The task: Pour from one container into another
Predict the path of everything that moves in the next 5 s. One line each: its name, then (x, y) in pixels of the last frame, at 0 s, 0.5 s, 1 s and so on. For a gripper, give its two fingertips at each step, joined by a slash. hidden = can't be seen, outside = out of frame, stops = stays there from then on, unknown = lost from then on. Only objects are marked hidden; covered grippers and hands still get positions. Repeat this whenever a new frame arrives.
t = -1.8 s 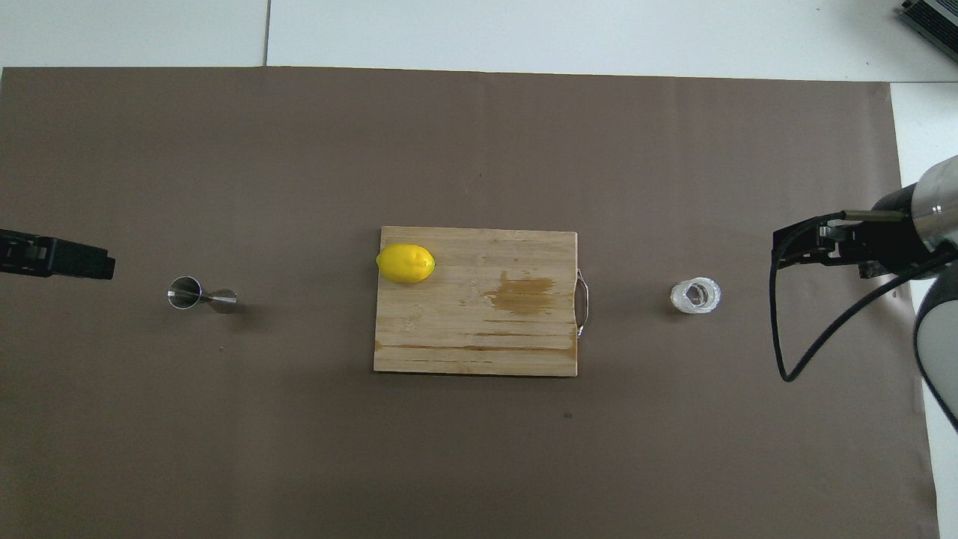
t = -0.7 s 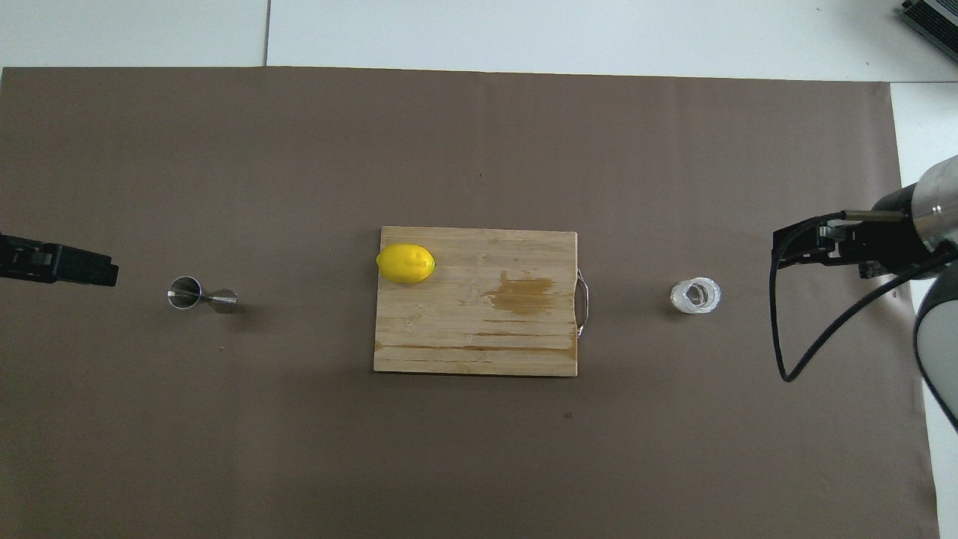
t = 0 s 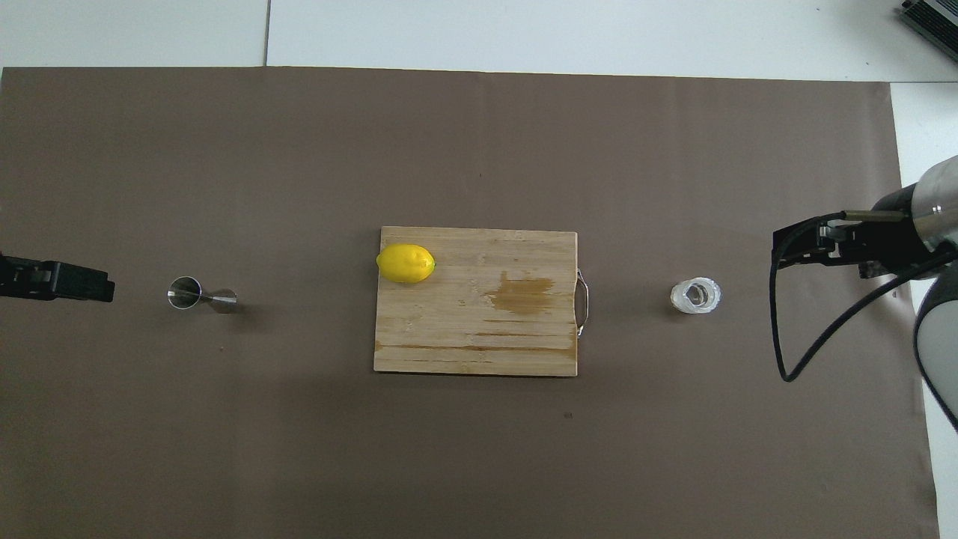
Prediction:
robot's left gripper: (102, 290)/(19, 287) (118, 274)/(41, 302) (148, 261)/(104, 320) (165, 271)/(148, 335) (176, 254)/(171, 315) (182, 255)/(179, 314) (184, 257)/(183, 315) (185, 255)/(186, 313) stops

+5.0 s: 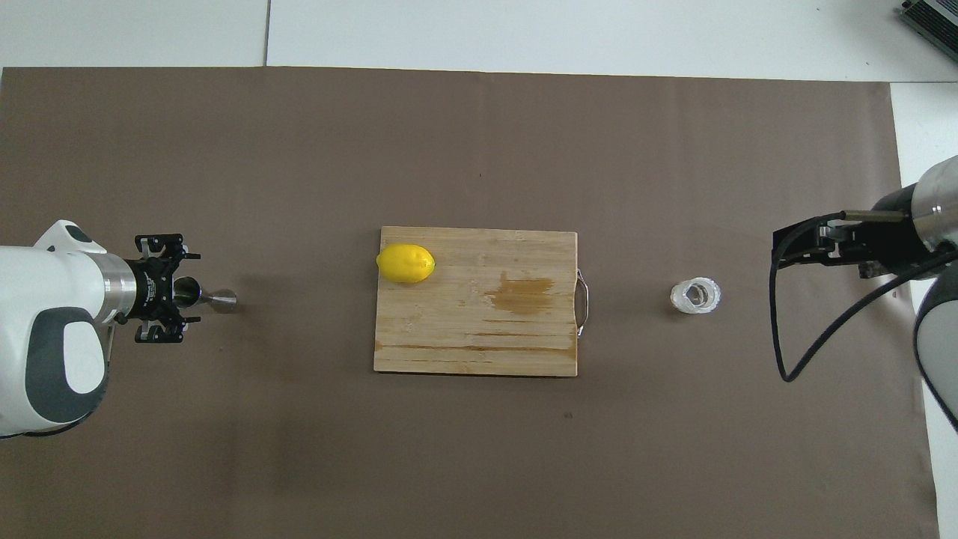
steel jigger: (202, 296) (202, 296) (202, 296) (202, 295) (203, 292) (208, 281) (252, 271) (329, 273) (400, 289) hidden hidden
robot's left gripper: (191, 256)/(192, 314) (194, 261)/(194, 309) (195, 265)/(196, 305) (196, 270)/(197, 301) (197, 274)/(198, 298) (200, 269)/(199, 293) (234, 243)/(232, 269) (329, 259)/(328, 287) (425, 270)/(426, 297) (481, 271)/(483, 297) (510, 270)/(512, 294)

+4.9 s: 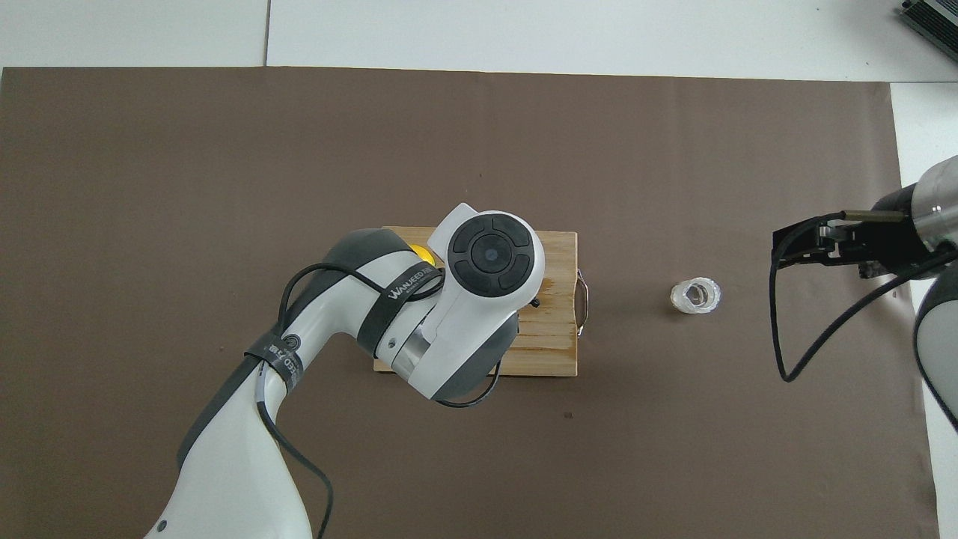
robot's left gripper: (508, 271)/(510, 295) (512, 267)/(514, 291) (511, 268)/(513, 292) (511, 273)/(512, 296) (510, 262)/(513, 306) (494, 245)/(495, 306) (451, 241)/(428, 306) (356, 218)/(306, 278) (257, 224)/(185, 254) (183, 233)/(106, 236) (158, 237)/(76, 232)
robot's right gripper: (861, 267)/(778, 259) (861, 267)/(778, 259) (861, 267)/(778, 259) (861, 267)/(778, 259) (861, 267)/(778, 259) (861, 267)/(778, 259) (861, 267)/(778, 259) (862, 268)/(781, 272) (841, 257)/(786, 302) (800, 257)/(780, 318) (748, 263)/(749, 322)

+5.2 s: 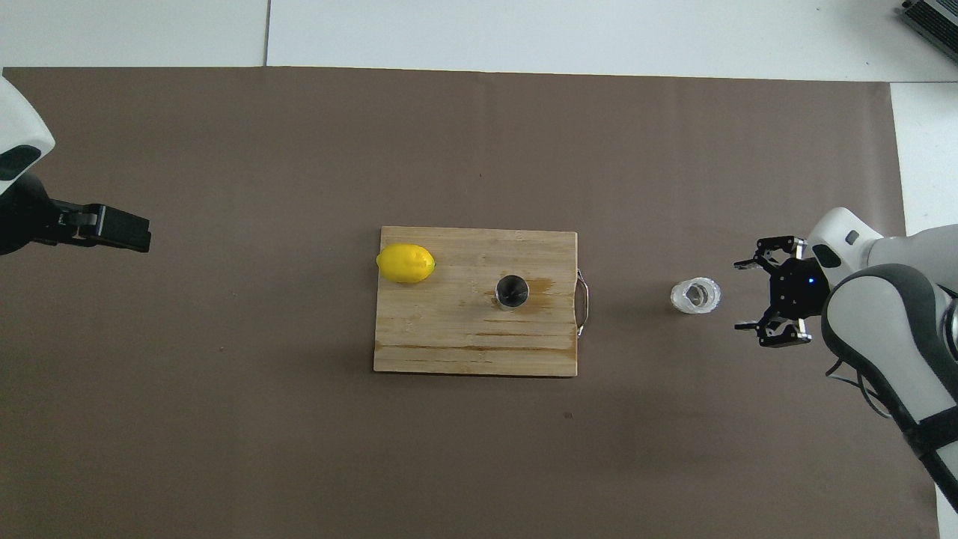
small clear glass: (695, 295) (695, 295) (695, 295) (695, 295) (695, 296) (692, 297) (683, 301) (655, 270) (604, 249) (567, 256) (555, 264)
robot's left gripper: (140, 240)/(52, 234) (143, 247)/(56, 242) (145, 252)/(59, 246) (147, 267)/(63, 261) (143, 265)/(57, 258) (142, 265)/(57, 258) (143, 266)/(58, 261) (136, 268)/(51, 263) (131, 268)/(46, 264) stops
robot's right gripper: (738, 267)/(739, 323) (726, 275)/(729, 328) (712, 277)/(716, 329) (698, 278)/(701, 329) (693, 282)/(696, 333) (688, 282)/(690, 330) (675, 288)/(677, 316) (650, 257)/(649, 287) (602, 236)/(597, 268) (571, 240)/(569, 274) (562, 244)/(564, 277)

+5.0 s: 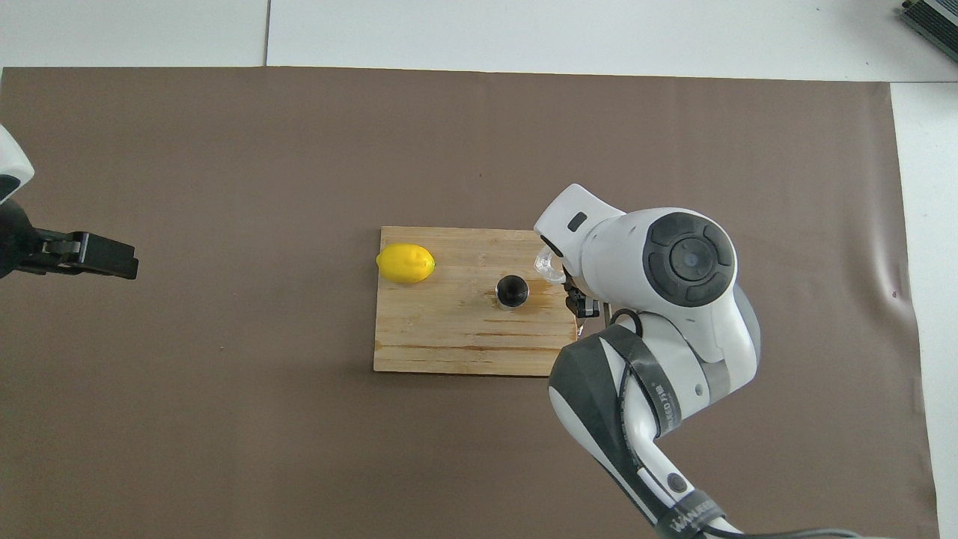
robot's right gripper: (564, 243)/(566, 276) (555, 247)/(560, 279) (551, 250)/(558, 282) (551, 240)/(561, 271) (546, 237)/(558, 268) (541, 237)/(554, 268) (546, 234)/(560, 264) (547, 237)/(562, 266) (543, 241)/(560, 270) (547, 243)/(565, 270) (553, 247)/(571, 274)

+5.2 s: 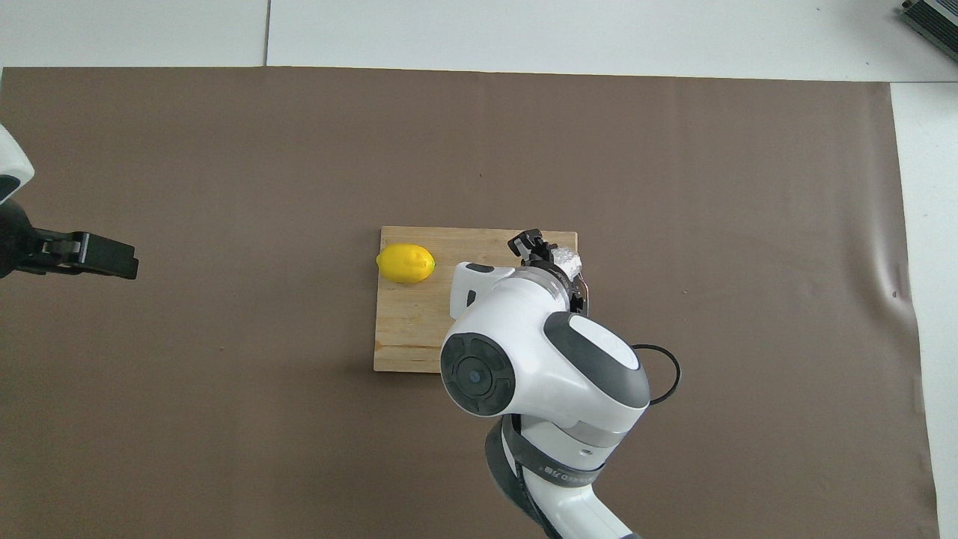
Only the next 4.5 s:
small clear glass: (560, 266) (555, 274) (556, 272) (546, 271) (539, 277) (541, 275) (542, 276) (545, 277) (551, 279) (569, 274)
robot's right gripper: (552, 247)/(571, 275) (545, 256)/(564, 284) (548, 255)/(566, 283) (545, 245)/(562, 275) (537, 255)/(553, 284) (540, 252)/(557, 281) (541, 252)/(558, 281) (543, 252)/(561, 281) (550, 254)/(565, 285) (563, 258)/(572, 291)

